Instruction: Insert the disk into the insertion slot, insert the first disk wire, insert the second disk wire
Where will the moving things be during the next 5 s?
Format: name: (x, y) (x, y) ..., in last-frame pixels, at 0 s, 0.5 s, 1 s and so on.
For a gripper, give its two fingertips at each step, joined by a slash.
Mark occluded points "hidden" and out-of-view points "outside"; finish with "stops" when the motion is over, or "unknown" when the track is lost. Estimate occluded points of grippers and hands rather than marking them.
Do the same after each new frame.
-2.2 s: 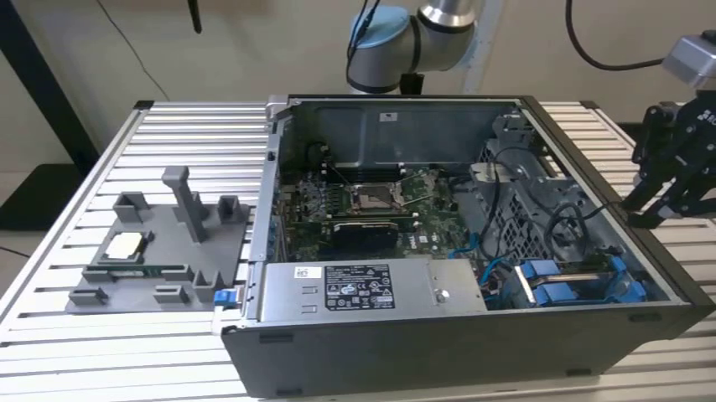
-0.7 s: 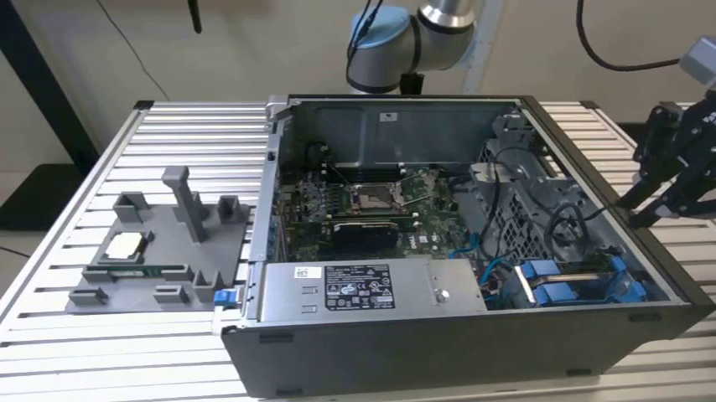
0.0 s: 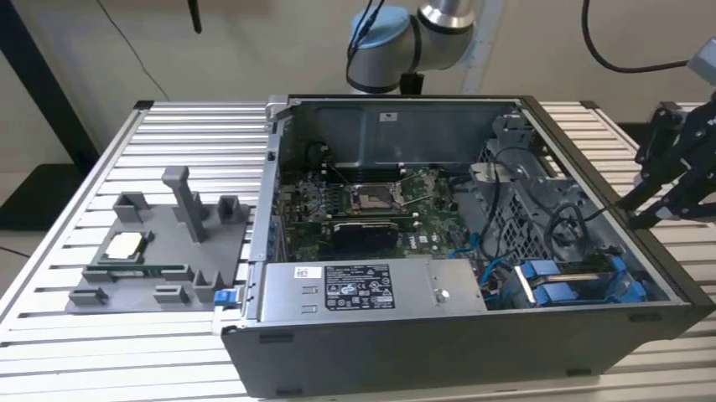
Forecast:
thin black disk cable: (584, 218) (584, 218) (583, 217) (582, 216) (581, 214) (581, 213) (580, 213) (578, 212) (574, 211) (569, 209) (564, 207)
gripper: (627, 207)/(640, 224) (631, 207)/(643, 224) (630, 207)/(642, 224) (630, 206)/(636, 217) (632, 209)/(634, 214) (632, 210)/(635, 214) (632, 210)/(635, 214) (629, 209)/(632, 214) (623, 208)/(626, 212) (616, 207)/(619, 211) (610, 206)/(612, 210)

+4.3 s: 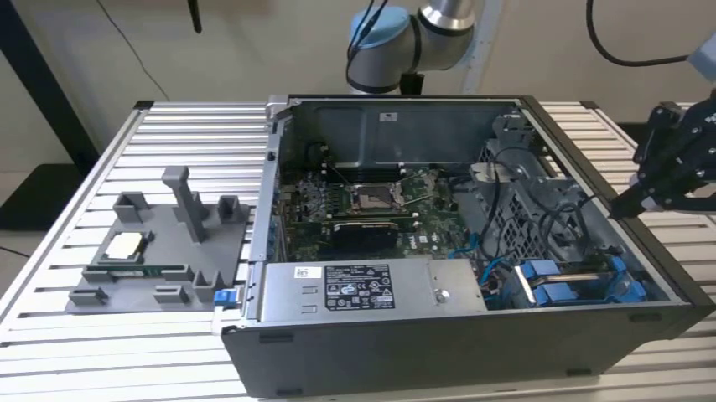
thin black disk cable: (572, 210) (566, 208) (560, 206) (555, 205) (550, 203) (546, 204) (543, 205) (543, 207) (544, 210) (547, 212) (550, 214)
gripper: (619, 207)/(622, 212) (612, 206)/(614, 211) (605, 205)/(607, 210) (595, 205)/(597, 209) (590, 205)/(592, 210) (581, 211)/(584, 215) (579, 215)/(582, 219) (580, 215)/(582, 220) (583, 219)/(585, 224) (590, 228)/(592, 233) (594, 235)/(597, 240)

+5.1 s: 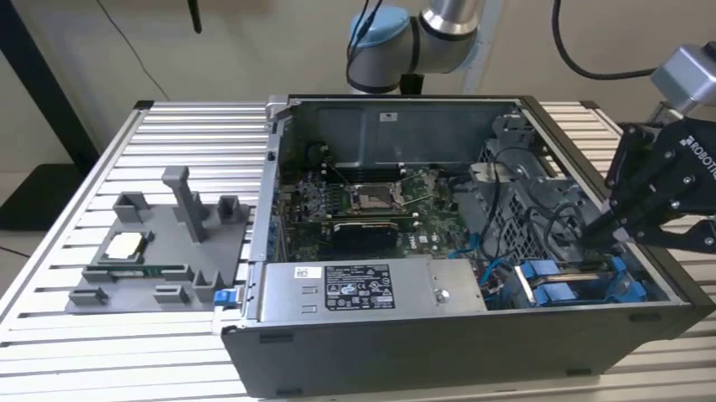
gripper: (595, 236)/(597, 241) (599, 243)/(602, 248) (599, 245)/(602, 250) (600, 247)/(603, 252) (600, 247)/(603, 252) (600, 247)/(603, 252) (600, 248)/(602, 253) (593, 250)/(596, 255) (590, 253)/(593, 258) stops

